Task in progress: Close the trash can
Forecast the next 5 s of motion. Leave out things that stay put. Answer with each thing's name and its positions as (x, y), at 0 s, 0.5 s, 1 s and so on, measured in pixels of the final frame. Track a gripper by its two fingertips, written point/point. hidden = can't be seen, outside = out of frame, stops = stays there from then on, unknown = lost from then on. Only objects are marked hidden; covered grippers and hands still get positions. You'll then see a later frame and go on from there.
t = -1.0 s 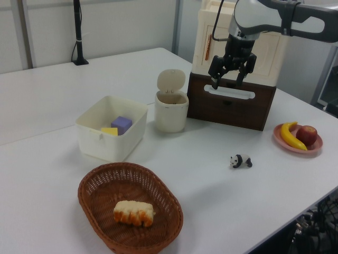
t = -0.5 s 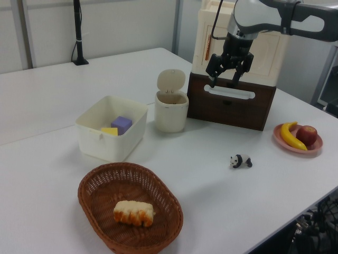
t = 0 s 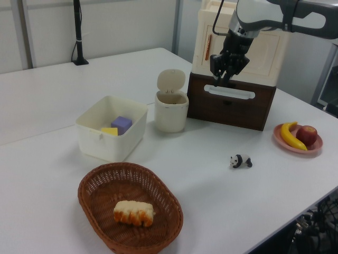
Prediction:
cream trash can lid: (171, 80) (171, 80) (171, 80) (171, 80) (171, 80) (171, 80) (171, 82) (172, 86) (172, 93) (172, 97) (172, 97)
gripper: (224, 84)/(215, 85) (208, 65)/(208, 65) (201, 52)/(201, 52) (182, 55)/(182, 55) (178, 64)/(178, 64) (175, 67)/(175, 67) (174, 70)/(174, 70) (172, 81)/(171, 81) (171, 92)/(171, 92) (173, 98)/(173, 98) (172, 99)/(172, 99)

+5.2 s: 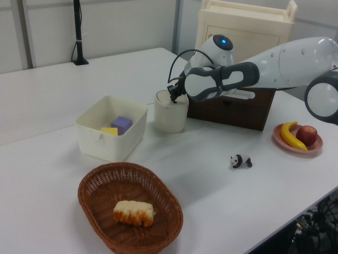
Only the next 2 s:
gripper: (172, 98)/(172, 98) (183, 67)/(183, 67) (217, 78)/(200, 80) (235, 79)/(215, 83) (240, 80)/(220, 84)

